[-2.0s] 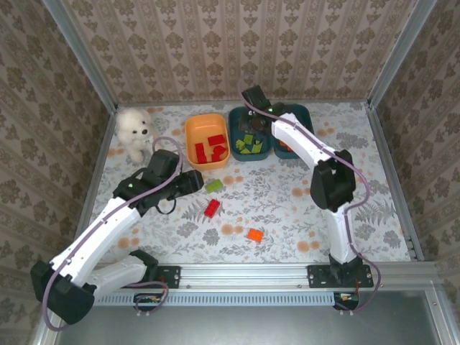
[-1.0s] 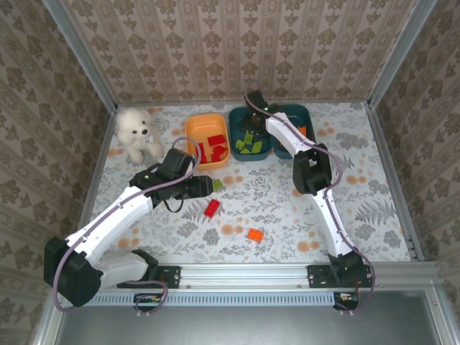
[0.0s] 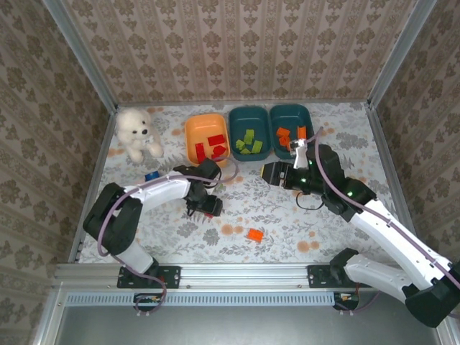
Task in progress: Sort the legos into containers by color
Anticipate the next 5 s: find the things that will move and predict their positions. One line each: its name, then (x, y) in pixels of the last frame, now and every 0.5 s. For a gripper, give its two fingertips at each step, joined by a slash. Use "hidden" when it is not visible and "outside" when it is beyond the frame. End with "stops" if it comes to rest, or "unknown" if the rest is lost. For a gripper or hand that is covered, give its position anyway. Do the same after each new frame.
red lego brick: (212, 208) (211, 209) hidden hidden (203, 135) stops
robot's left gripper: (201, 209)/(215, 213) (209, 207)/(214, 209) (207, 159)/(214, 160) (198, 127)/(203, 127) (199, 134)/(205, 133) (197, 132)/(209, 130) (190, 128)/(207, 124) (175, 176)/(192, 172) (163, 180)/(180, 174) (165, 181)/(181, 175) (170, 179)/(186, 173)
robot's right gripper: (262, 170)/(274, 172) (262, 170)/(274, 173) (261, 168)/(273, 169) (253, 170)/(266, 171) (252, 173)/(266, 174) (256, 180)/(270, 179) (250, 229)/(270, 222) (248, 245)/(267, 231) (253, 237)/(266, 226) (254, 236)/(264, 229) (256, 230)/(263, 225)

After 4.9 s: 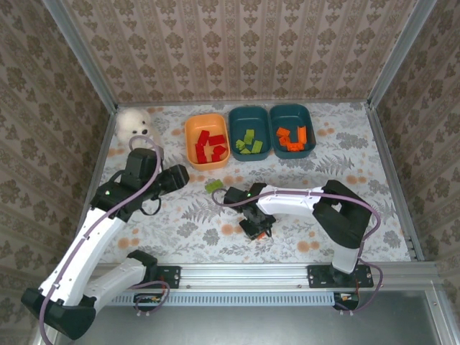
orange lego brick: (259, 232) hidden (283, 120) (284, 121) (284, 121) hidden (285, 121) stops
robot's left gripper: (168, 180)/(184, 174) (198, 178)/(213, 174) (216, 167)/(231, 164) (212, 172)/(228, 170) (206, 174)/(224, 173) (201, 180)/(220, 186) (204, 182)/(220, 191) (210, 185)/(220, 192) (212, 187)/(221, 193) (214, 188)/(220, 192) (236, 150)/(242, 152)
robot's right gripper: (255, 234)/(262, 230) (272, 151)/(280, 151) (281, 121)/(287, 123) (281, 117)/(286, 121) (279, 116)/(291, 123) (264, 95)/(278, 101) (268, 150)/(283, 153) (269, 165)/(284, 167) (269, 165)/(284, 167) (269, 165)/(284, 167) (274, 164)/(288, 166)

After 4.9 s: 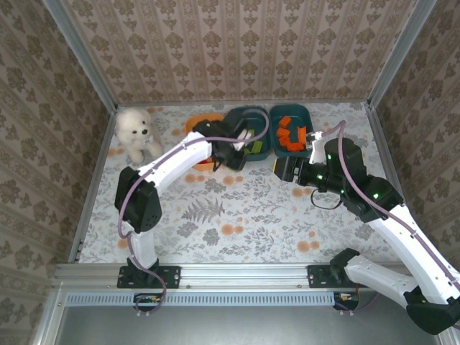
robot's left gripper: (232, 163)/(238, 166) (240, 128)/(246, 129) (238, 127)/(245, 127) (238, 133)/(248, 133) (239, 123)/(249, 122) (247, 123)/(256, 122) (250, 132)/(259, 131) (246, 133)/(255, 131) (240, 127)/(249, 126) (231, 131)/(243, 129) (188, 165)/(203, 163)
robot's right gripper: (274, 164)/(289, 166) (273, 162)/(287, 165) (277, 162)/(291, 164) (280, 160)/(295, 163) (280, 160)/(295, 163) (279, 161)/(294, 165) (279, 161)/(294, 164) (279, 161)/(294, 165) (279, 161)/(294, 165) (283, 160)/(298, 164) (294, 156)/(317, 160)

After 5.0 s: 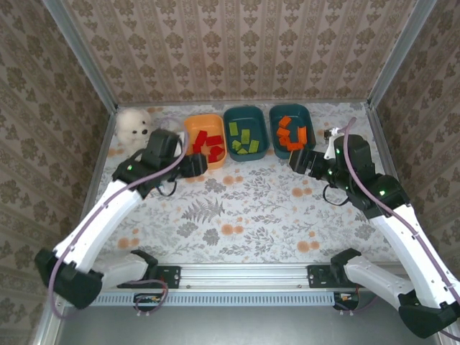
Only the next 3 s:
robot's left gripper: (188, 164)/(204, 162) (167, 194)/(191, 191) (127, 183)/(158, 178) (124, 194)/(151, 191) (129, 169)/(154, 165) (132, 163)/(157, 160) (136, 165)/(161, 164)
robot's right gripper: (294, 156)/(317, 160) (292, 171)/(318, 173) (317, 155)/(348, 161) (326, 173)/(354, 179) (318, 160)/(344, 165) (315, 157)/(340, 161) (315, 157)/(340, 161)

